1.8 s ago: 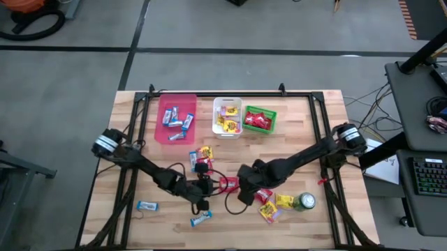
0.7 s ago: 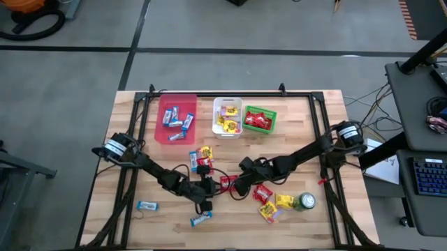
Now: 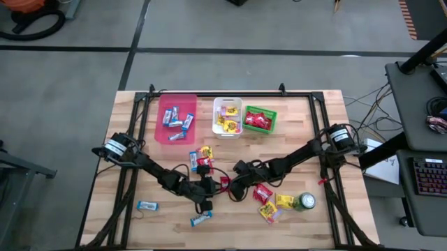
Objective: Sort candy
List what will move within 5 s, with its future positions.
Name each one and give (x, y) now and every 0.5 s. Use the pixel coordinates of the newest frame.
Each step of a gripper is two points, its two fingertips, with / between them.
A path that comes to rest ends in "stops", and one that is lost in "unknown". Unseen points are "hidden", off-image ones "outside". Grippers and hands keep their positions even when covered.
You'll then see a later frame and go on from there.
red candy packet: (229, 184) (228, 181) (238, 154) (250, 122) (252, 119) stops
robot's left gripper: (219, 184)/(219, 187) (217, 182)/(217, 185) (208, 170)/(208, 173) (204, 163)/(205, 167) (204, 163)/(204, 166) (202, 163)/(203, 167) (184, 186)/(185, 189) (154, 201)/(154, 208) (150, 199)/(150, 209) (151, 202)/(151, 208) (161, 207)/(161, 209)
robot's right gripper: (229, 184)/(229, 183) (229, 181)/(229, 181) (239, 158)/(239, 157) (255, 118)/(255, 118) (255, 117)/(256, 116) (253, 115)/(257, 113) (247, 133)/(249, 130) (245, 146)/(247, 143) stops

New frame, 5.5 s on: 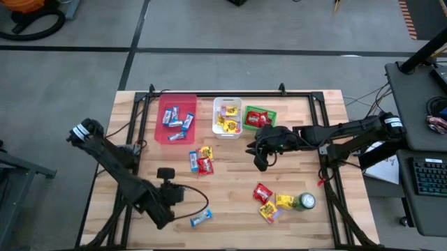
robot's left gripper: (179, 192)/(179, 194) (190, 157)/(190, 159) (184, 118)/(184, 120) (183, 113)/(183, 115) (186, 110)/(186, 111) (186, 107)/(186, 113) (183, 107)/(185, 116) (201, 136)/(202, 146) (202, 163)/(202, 173) (192, 165)/(192, 174) (192, 162)/(193, 171)
robot's right gripper: (246, 151)/(247, 147) (246, 152)/(247, 148) (246, 151)/(247, 147) (246, 151)/(247, 147) (245, 150)/(246, 147) (245, 150)/(246, 147) (245, 151)/(246, 148) (249, 171)/(250, 168) (264, 187)/(266, 184) stops

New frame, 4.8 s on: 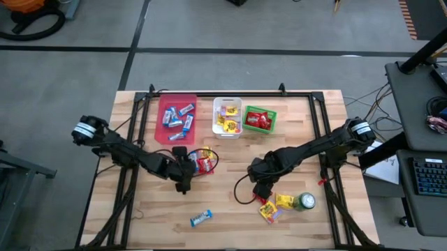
blue candy bar: (194, 162) (196, 162) (198, 166) (198, 178) (198, 178) (199, 178) (200, 177) (198, 181) stops
robot's left gripper: (191, 163)/(192, 171) (193, 163)/(194, 168) (193, 171)/(193, 171) (197, 174)/(197, 174) (196, 178)/(196, 180) (196, 174)/(197, 183) (197, 178)/(197, 179) (199, 176)/(199, 176) (190, 173)/(190, 174) (195, 177)/(194, 186) (197, 180)/(196, 185)
robot's right gripper: (264, 184)/(266, 181) (262, 180)/(264, 177) (235, 180)/(235, 176) (223, 182)/(222, 177) (218, 181)/(218, 176) (219, 183)/(219, 178) (219, 183)/(219, 178) (220, 185)/(219, 180) stops

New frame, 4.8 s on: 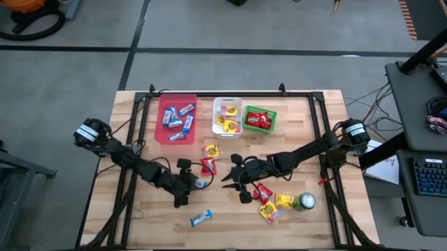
blue candy bar: (198, 183) (198, 183) (193, 165) (181, 132) (171, 106) hidden (172, 113) stops
red candy packet: (263, 193) (263, 193) (263, 193) (263, 193) (263, 193) (263, 193) (263, 193) hidden hidden hidden (245, 173)
robot's left gripper: (197, 178)/(196, 186) (197, 181)/(197, 182) (195, 162)/(195, 163) (171, 111)/(171, 111) (165, 104)/(168, 106) (168, 104)/(174, 107) (192, 134)/(195, 140) (194, 156)/(196, 164) (194, 153)/(197, 160) (193, 149)/(196, 155) (195, 156)/(197, 163)
robot's right gripper: (222, 186)/(221, 182) (222, 187)/(221, 182) (223, 187)/(222, 182) (222, 186)/(222, 182) (222, 186)/(221, 181) (222, 186)/(221, 181) (238, 181)/(239, 177) (261, 193)/(263, 189) (262, 197)/(264, 194) (245, 177)/(247, 174) (245, 184)/(246, 179)

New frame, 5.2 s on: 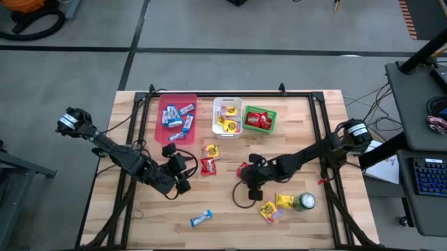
red candy packet: (245, 172) (246, 172) (246, 172) (245, 172) (244, 172) (246, 158) (251, 125) (251, 119) stops
robot's left gripper: (195, 159)/(197, 166) (194, 158)/(197, 165) (195, 156)/(198, 163) (195, 156)/(198, 163) (195, 156)/(198, 163) (195, 156)/(198, 163) (195, 157)/(198, 164) (195, 158)/(198, 165) (201, 168)/(203, 175) (206, 170)/(209, 179) (206, 170)/(209, 179)
robot's right gripper: (243, 184)/(244, 179) (242, 181)/(243, 172) (243, 180)/(245, 170) (246, 179)/(247, 171) (245, 177)/(245, 175) (242, 156)/(242, 155) (252, 118)/(253, 117) (247, 120)/(252, 117) (242, 150)/(245, 143) (240, 163)/(241, 155) (239, 167)/(241, 160)

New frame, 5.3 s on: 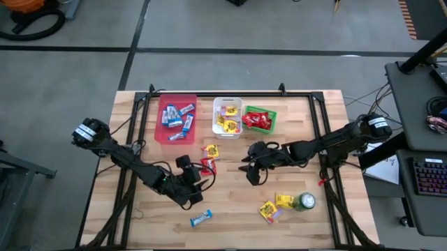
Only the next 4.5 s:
yellow candy packet: (285, 202) (285, 202) (285, 202) (285, 202) (280, 198) (267, 189) (254, 180) (251, 178) (249, 178) (237, 164)
robot's left gripper: (205, 170)/(208, 179) (204, 169)/(207, 179) (204, 169)/(207, 179) (204, 169)/(207, 179) (204, 169)/(207, 179) (202, 169)/(205, 178) (200, 169)/(203, 178) (201, 169)/(203, 178) (200, 169)/(203, 178) (189, 165)/(192, 175)
robot's right gripper: (239, 168)/(241, 161) (244, 176)/(247, 171) (273, 190)/(276, 182) (284, 204)/(284, 196) (279, 199)/(279, 195) (269, 185)/(269, 185) (250, 168)/(250, 168) (251, 178)/(251, 172) (249, 182)/(251, 172) (236, 166)/(236, 165)

